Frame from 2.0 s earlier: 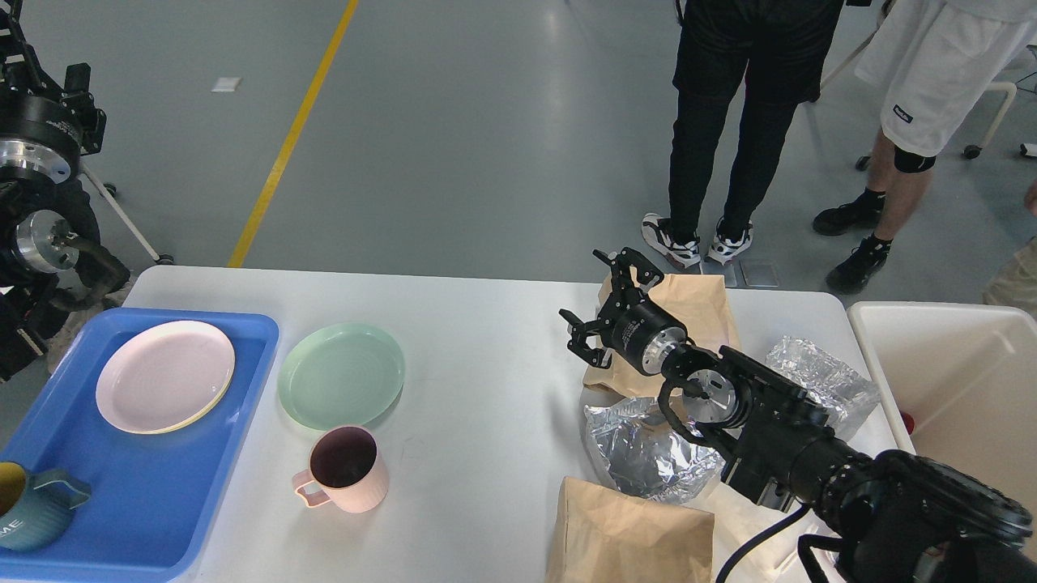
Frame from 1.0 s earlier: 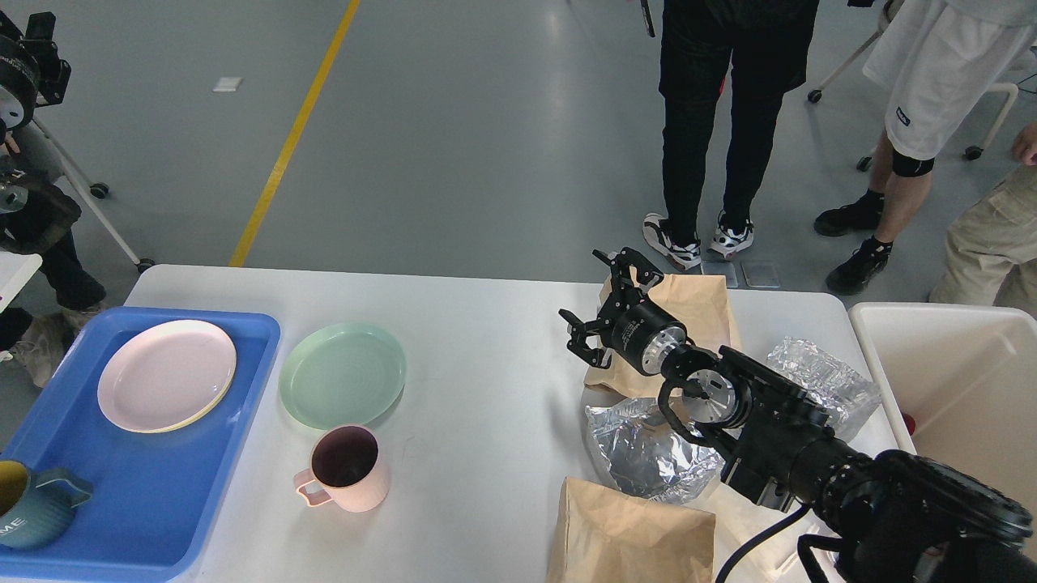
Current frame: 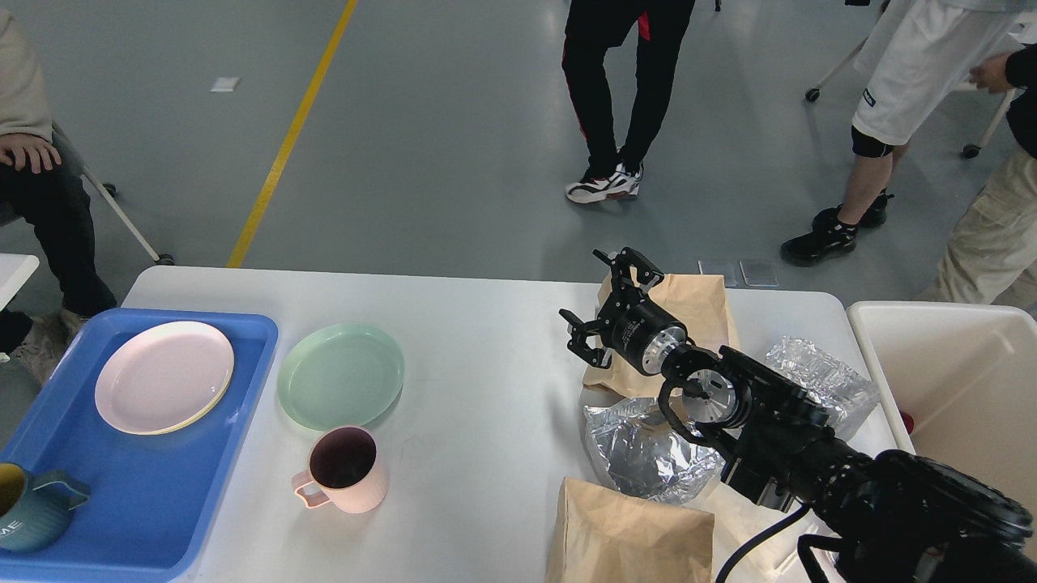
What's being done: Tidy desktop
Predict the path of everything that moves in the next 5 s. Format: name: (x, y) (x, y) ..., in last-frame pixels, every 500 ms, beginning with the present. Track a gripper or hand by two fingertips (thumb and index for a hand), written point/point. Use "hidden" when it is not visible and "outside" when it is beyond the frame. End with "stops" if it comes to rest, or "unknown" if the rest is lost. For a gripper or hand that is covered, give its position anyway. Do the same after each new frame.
human hand: (60, 159)/(49, 167) (60, 159)/(49, 167) (63, 157)/(50, 167) (32, 162)/(19, 180) (32, 162)/(19, 180) (32, 162)/(19, 180) outside outside outside outside outside
robot's left gripper: outside outside outside outside (107, 52)/(43, 82) (253, 125)/(197, 152) (358, 261)/(301, 275) (398, 360)/(340, 370) (470, 382)/(413, 393) (369, 369)/(306, 377) (361, 409)/(299, 424)

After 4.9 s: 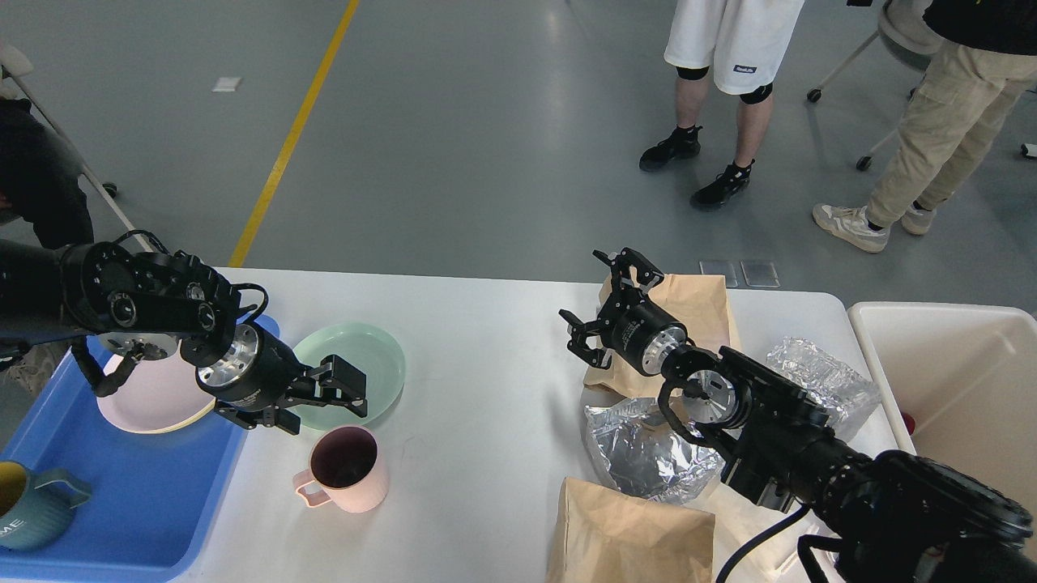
pink mug: (345, 470) (344, 470) (340, 475) (338, 479) (348, 474) (359, 481) (343, 507) (342, 505) (330, 509) (267, 487) (174, 442)
robot's left gripper: (358, 407)/(296, 421) (387, 415)/(328, 433) (384, 430)/(326, 448) (397, 432)/(343, 451) (412, 444)/(356, 461) (399, 461)/(372, 470) (381, 487)/(377, 488) (374, 481)/(374, 481) (349, 485)/(349, 485) (290, 459)/(290, 459) (198, 401)/(198, 401)

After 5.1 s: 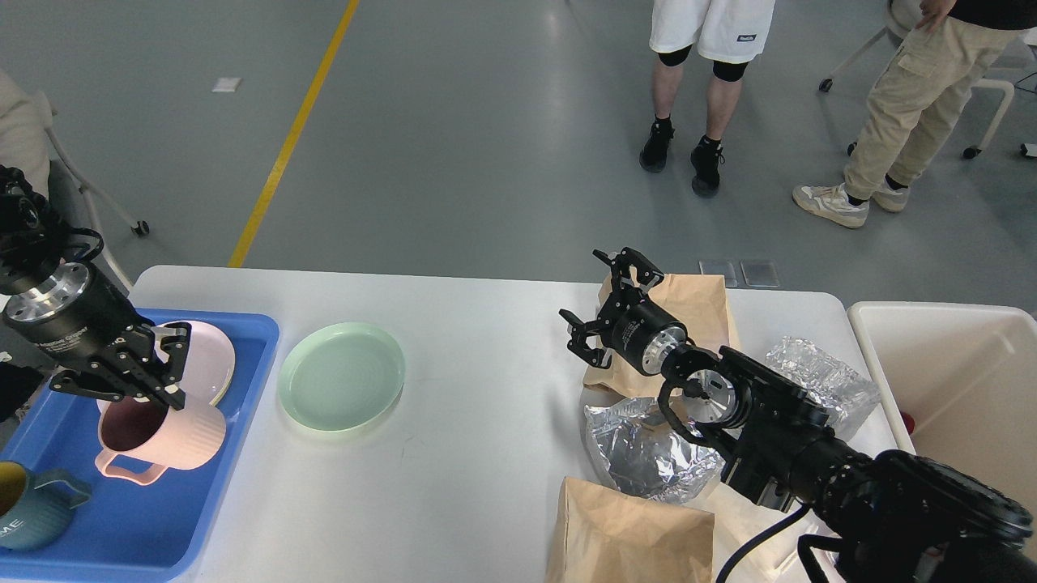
pink mug: (160, 436) (94, 447) (107, 506) (111, 515) (125, 510) stops
human hand: outside (65, 261)/(58, 274) (65, 261)/(58, 274) (65, 258)/(58, 271) (64, 248)/(56, 260) (70, 217)/(63, 230) (102, 173)/(94, 184) (91, 146)/(83, 155) outside outside outside
robot's left gripper: (183, 403)/(183, 403) (109, 417)/(109, 417) (124, 477)/(124, 477) (122, 488)/(119, 490) (142, 464)/(107, 479) (163, 422)/(93, 457) (186, 349)/(115, 380) (210, 255)/(141, 285) (217, 263)/(144, 286) (346, 309)/(279, 301) (405, 400)/(349, 377)

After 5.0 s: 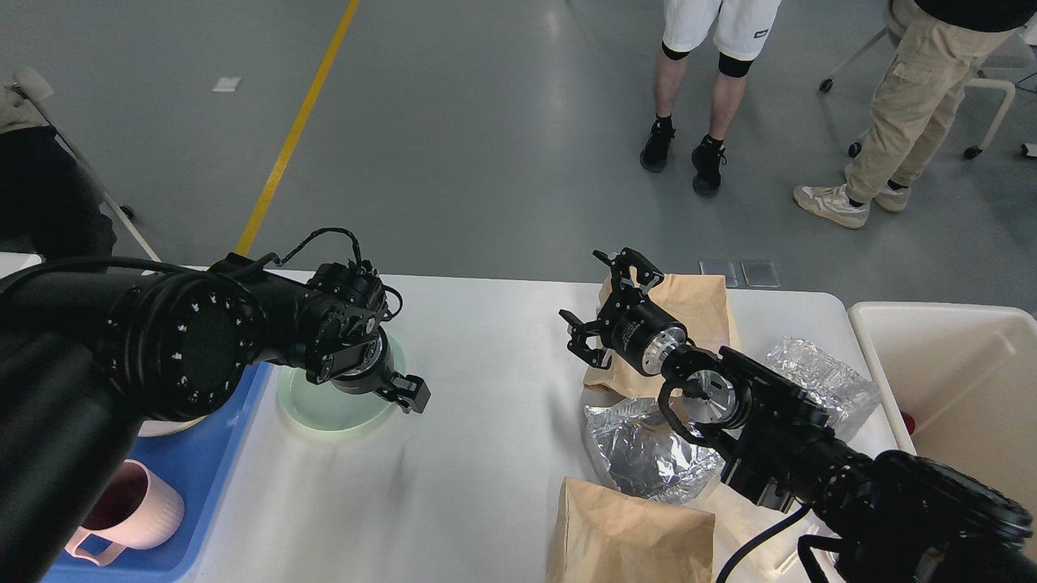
green plate: (342, 377) (342, 377) (342, 377) (342, 377) (340, 375) (339, 372) (334, 374) (311, 400) (323, 404) (330, 384) (264, 336)
robot's left gripper: (406, 401)/(350, 379) (398, 430)/(346, 403) (370, 450)/(324, 413) (360, 428)/(321, 386) (360, 424)/(320, 384) (357, 421)/(332, 397) (343, 422)/(340, 420) (344, 428)/(344, 428) (378, 430)/(378, 430) (386, 397)/(386, 397) (350, 316)/(350, 316)

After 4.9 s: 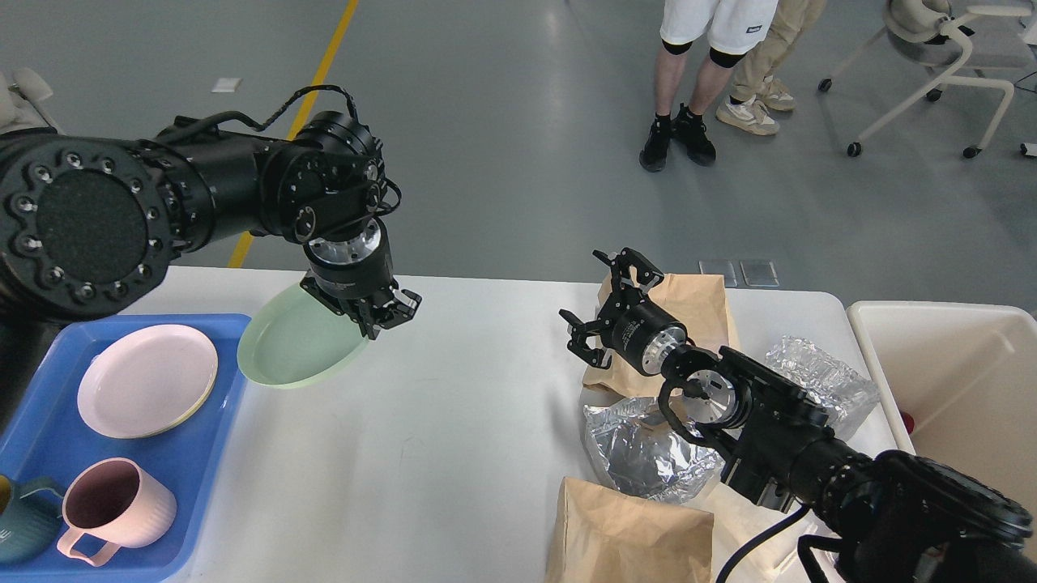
green plate: (305, 332) (136, 349) (26, 362) (48, 316) (85, 295) (103, 315) (138, 361) (147, 385) stops
human hand: outside outside outside outside outside outside outside outside outside (139, 222)/(130, 240) (118, 222)/(117, 234)
robot's left gripper: (380, 337)/(380, 337) (179, 307)/(179, 307) (93, 361)/(93, 361) (128, 299)/(128, 299) (150, 295)/(150, 295) (162, 329)/(162, 329) (211, 377)/(209, 377) (220, 397)/(181, 389) (218, 402)/(151, 387) (291, 261)/(219, 249) (328, 97)/(249, 95)

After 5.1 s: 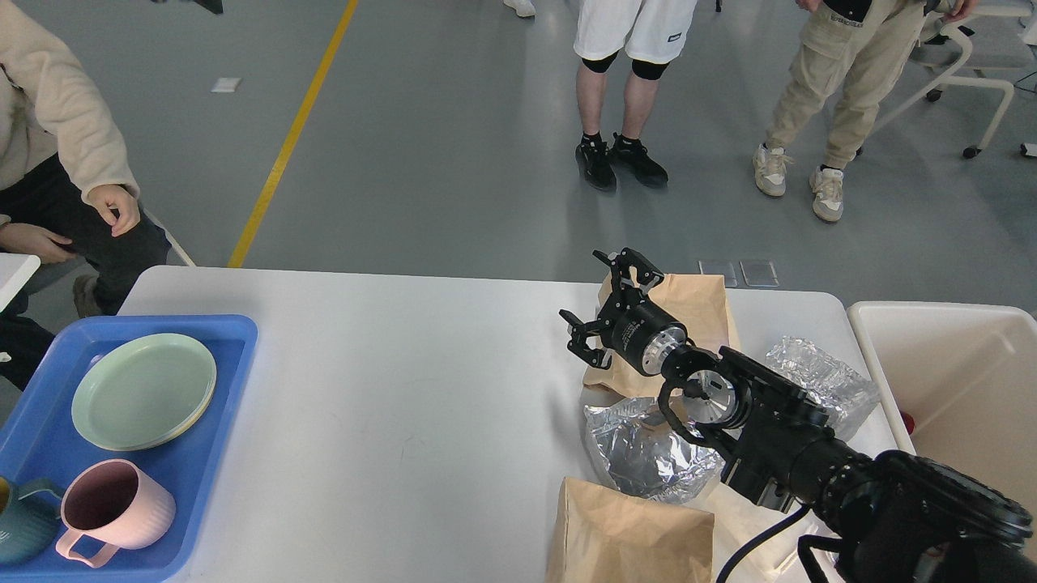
pink mug: (118, 507) (118, 507) (118, 507) (119, 507) (121, 507) (132, 490) stops
green plate: (144, 392) (144, 392) (144, 392) (146, 391) (158, 389) (167, 374) stops
blue tray: (115, 447) (115, 447) (115, 447) (116, 447) (124, 445) (133, 430) stops
teal mug: (16, 518) (16, 518) (16, 518) (17, 518) (19, 515) hidden hidden (34, 491) stops
human hand: (113, 222)/(115, 233) (89, 243)/(85, 255) (73, 278)/(70, 290) (57, 311)/(62, 325) outside (106, 304)/(119, 298) (107, 306)/(122, 300) outside outside outside outside
robot's left gripper: (310, 8)/(228, 18) outside outside outside (344, 37)/(374, 113) (360, 206)/(389, 263) (324, 224)/(361, 275) (232, 206)/(292, 240) stops

